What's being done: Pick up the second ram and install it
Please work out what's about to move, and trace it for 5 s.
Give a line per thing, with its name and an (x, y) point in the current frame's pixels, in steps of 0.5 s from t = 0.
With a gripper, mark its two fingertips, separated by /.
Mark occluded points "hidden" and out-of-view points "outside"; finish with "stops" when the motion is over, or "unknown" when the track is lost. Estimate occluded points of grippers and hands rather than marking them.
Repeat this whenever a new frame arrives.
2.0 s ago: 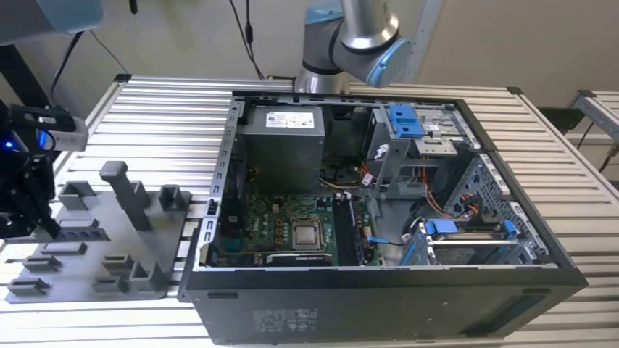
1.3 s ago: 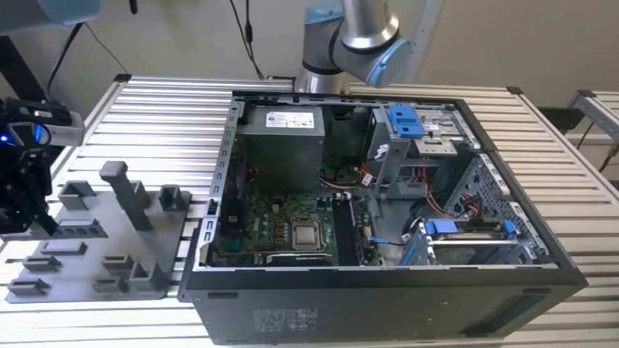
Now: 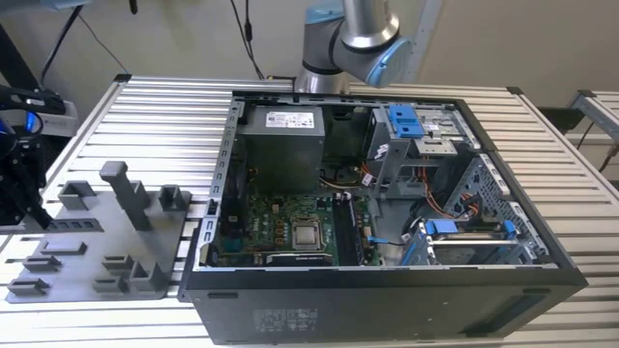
RAM stick: (44, 226) (41, 224) (38, 221) (35, 218) (32, 214) (29, 211) (26, 208) (23, 204) (19, 201) (16, 197) (12, 194)
gripper: (41, 230)/(39, 232) (39, 227)/(37, 230) (36, 224)/(34, 227) (33, 221)/(31, 224) (30, 218)/(28, 221) (27, 215)/(25, 218) (23, 211)/(22, 214) (20, 208)/(18, 211) (16, 204)/(14, 207) (13, 201)/(11, 203) (10, 197)/(8, 200)

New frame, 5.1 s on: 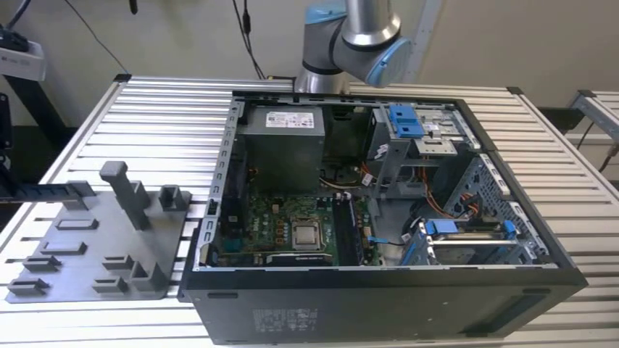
RAM stick: (12, 193) (7, 188) (4, 183) (3, 176) (2, 170) (1, 163) (0, 157) (0, 152) (0, 146) stops
gripper: (9, 197)/(7, 199) (5, 192)/(3, 195) outside outside outside outside outside outside stops

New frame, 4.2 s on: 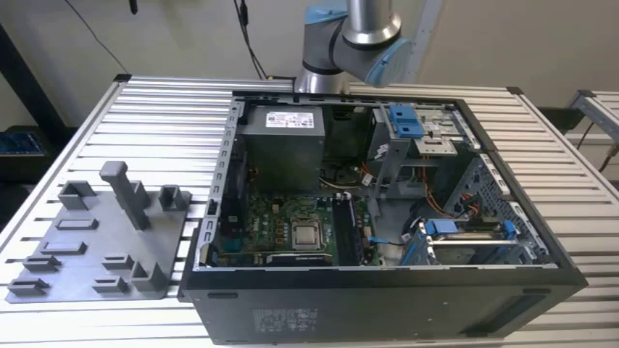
RAM stick: (0, 144) (0, 144) (0, 144) (0, 144) (0, 144) (0, 144) (7, 144) (16, 144) (27, 144) (38, 144) (49, 145)
gripper: outside outside outside outside outside outside outside (10, 147)/(7, 150) (23, 147)/(20, 150) (34, 147)/(32, 150) (47, 147)/(45, 150)

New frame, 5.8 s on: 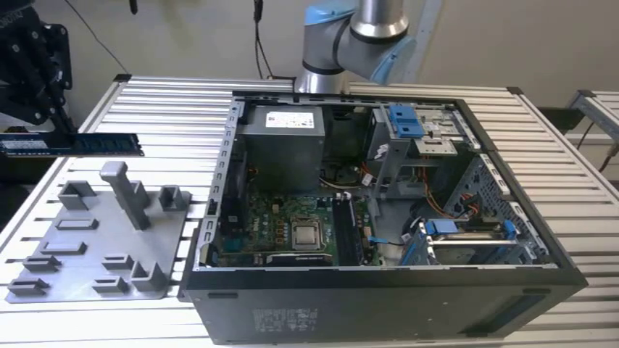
RAM stick: (68, 145) (75, 145) (81, 145) (88, 145) (95, 145) (102, 145) (109, 145) (118, 145) (127, 145) (135, 145) (144, 145)
gripper: (64, 147)/(62, 149) (72, 147)/(70, 149) (79, 146)/(77, 149) (86, 146)/(84, 149) (93, 146)/(91, 149) (100, 146)/(98, 149) (107, 146)/(106, 149) (115, 146)/(113, 149) (122, 146)/(121, 149) (131, 146)/(130, 149) (141, 146)/(140, 149)

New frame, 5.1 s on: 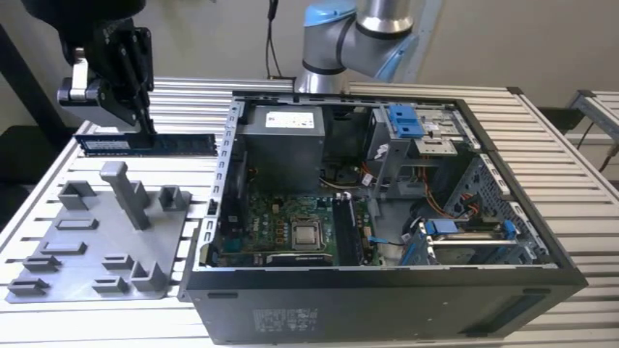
RAM stick: (146, 145) (157, 145) (167, 145) (177, 145) (189, 145) (201, 145) (211, 145) (221, 145) (229, 145) (237, 145) (245, 145)
gripper: (143, 146)/(142, 149) (153, 146)/(152, 149) (163, 146)/(162, 149) (174, 146)/(173, 148) (186, 145)/(185, 148) (198, 145)/(198, 148) (207, 145)/(207, 148) (215, 145)/(215, 148) (224, 145)/(223, 148) (232, 145)/(231, 148) (240, 145)/(240, 148)

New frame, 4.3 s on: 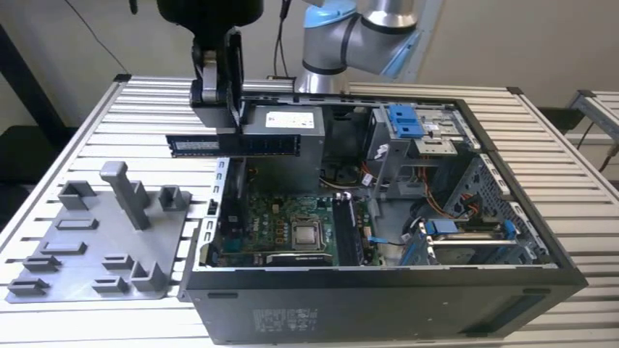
RAM stick: (234, 145) (242, 145) (249, 145) (254, 145) (257, 145) (258, 145) (263, 145) (271, 145) (279, 146) (286, 146) (295, 146)
gripper: (229, 145)/(228, 148) (237, 145)/(236, 148) (245, 145)/(244, 148) (252, 145)/(252, 148) (254, 145)/(254, 148) (255, 145)/(255, 148) (255, 145)/(255, 148) (261, 145)/(261, 147) (271, 145)/(271, 147) (281, 145)/(281, 147) (289, 145)/(289, 147)

